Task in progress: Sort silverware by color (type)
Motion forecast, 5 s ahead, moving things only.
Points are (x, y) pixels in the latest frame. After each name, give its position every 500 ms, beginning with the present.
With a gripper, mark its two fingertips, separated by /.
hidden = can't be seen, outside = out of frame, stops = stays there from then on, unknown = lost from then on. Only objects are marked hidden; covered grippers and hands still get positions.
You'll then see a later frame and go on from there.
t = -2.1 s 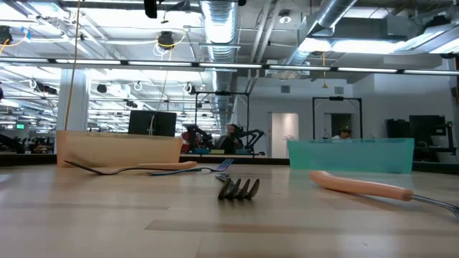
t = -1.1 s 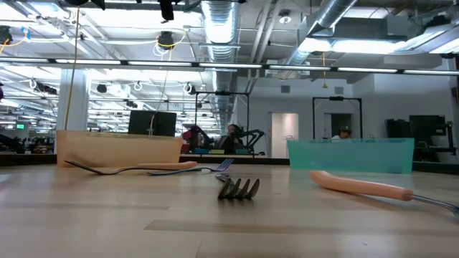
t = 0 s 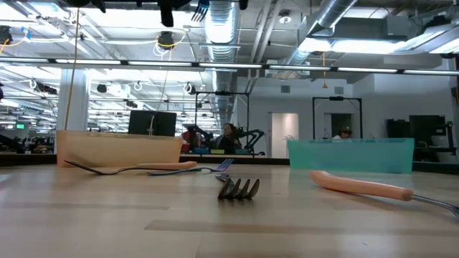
teal-handled fork: (204, 2) (228, 22) (257, 45) (311, 85) (337, 122) hidden hidden hidden hidden hidden hidden
robot's left gripper: outside outside (180, 18)/(182, 14) (180, 20)/(182, 16) (179, 21)/(182, 17) (178, 24)/(181, 20) (177, 27)/(179, 24) (176, 27)/(179, 24) stops
robot's right gripper: outside outside (251, 46)/(252, 46) (302, 85)/(303, 85) (330, 121)/(330, 121) (347, 143)/(348, 143) (354, 160)/(354, 160) (353, 169)/(354, 168) (350, 169)/(350, 168) (349, 170)/(350, 168) (343, 167)/(344, 166)

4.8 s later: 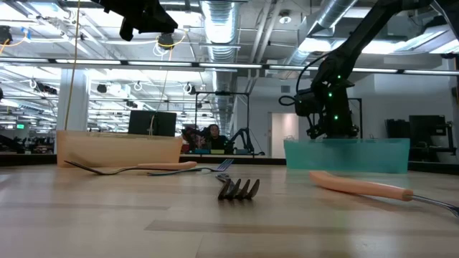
robot's left gripper: (175, 30)/(178, 27) (175, 30)/(177, 27) (174, 31)/(177, 28) (174, 32)/(177, 29) (174, 39)/(176, 36) (162, 61)/(165, 58) (158, 66)/(160, 62) (157, 81)/(158, 77) (155, 120)/(158, 117) (146, 153)/(149, 154) (145, 169)/(148, 172)
robot's right gripper: (348, 170)/(349, 169) (341, 164)/(342, 163) (341, 164)/(343, 163) (340, 164)/(343, 162) (310, 130)/(313, 130) (269, 73)/(272, 76) (266, 41)/(264, 48) (267, 29)/(264, 37) stops

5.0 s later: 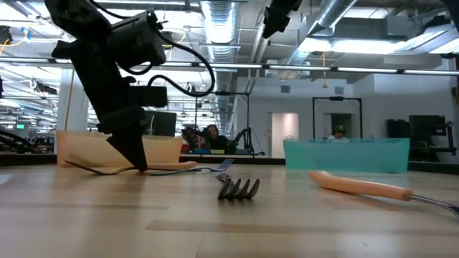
peach-handled fork: (136, 166) (138, 166) (139, 166) (152, 123) (162, 32) (154, 4) hidden hidden hidden hidden hidden
robot's left gripper: (145, 169)/(148, 172) (143, 179)/(146, 180) (145, 179)/(146, 179) (163, 126)/(164, 125) (175, 29)/(175, 28) outside outside outside outside stops
robot's right gripper: (267, 29)/(264, 37) (267, 29)/(265, 37) (266, 29)/(263, 37) (262, 24)/(259, 32) outside outside outside outside outside outside outside

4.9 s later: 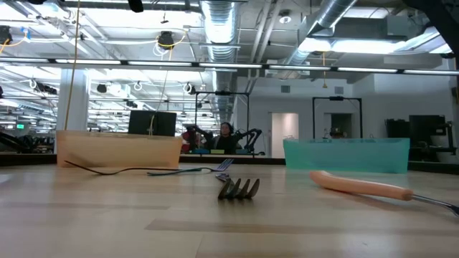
peach-handled fork: hidden hidden (187, 9) (192, 18) (189, 18) (176, 7) hidden hidden hidden hidden hidden
robot's left gripper: outside outside (171, 4)/outside (153, 21)/(157, 8) (135, 45)/(141, 34) (135, 44)/(139, 33) (132, 50)/(137, 39) (131, 51)/(134, 38) (131, 49)/(133, 36) stops
robot's right gripper: outside outside outside (184, 19)/(187, 24) (180, 20)/(183, 25) outside outside outside outside outside outside

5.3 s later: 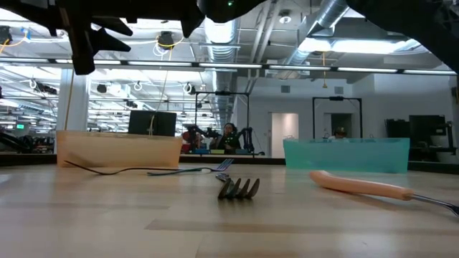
robot's left gripper: (130, 49)/(132, 35) (127, 53)/(129, 39) (127, 53)/(129, 39) (127, 53)/(129, 39) (127, 53)/(129, 39) (127, 53)/(129, 40) (126, 56)/(128, 42) (124, 58)/(127, 44) (124, 58)/(127, 44) (128, 47)/(129, 32) (133, 30)/(131, 12)
robot's right gripper: outside outside outside outside outside outside outside outside outside (98, 12)/(110, 41) outside/(222, 6)

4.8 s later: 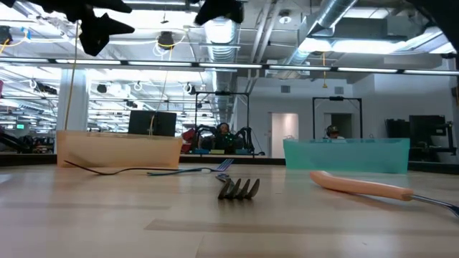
black metal fork: (122, 169) (122, 169) (122, 169) (122, 169) (122, 169) (122, 169) (122, 169) (119, 163) (116, 156) (113, 149) (135, 83)
robot's left gripper: (133, 30)/(131, 12) (137, 36)/(134, 20) (145, 73)/(143, 61) (145, 108)/(145, 103) (147, 133)/(146, 132) (145, 156)/(144, 158) (145, 179)/(145, 183) (142, 184)/(142, 186) (141, 185)/(141, 185) (124, 161)/(124, 161) (149, 93)/(149, 93)
robot's right gripper: (186, 6)/(193, 26) outside/(268, 8) outside outside outside outside outside outside outside outside outside

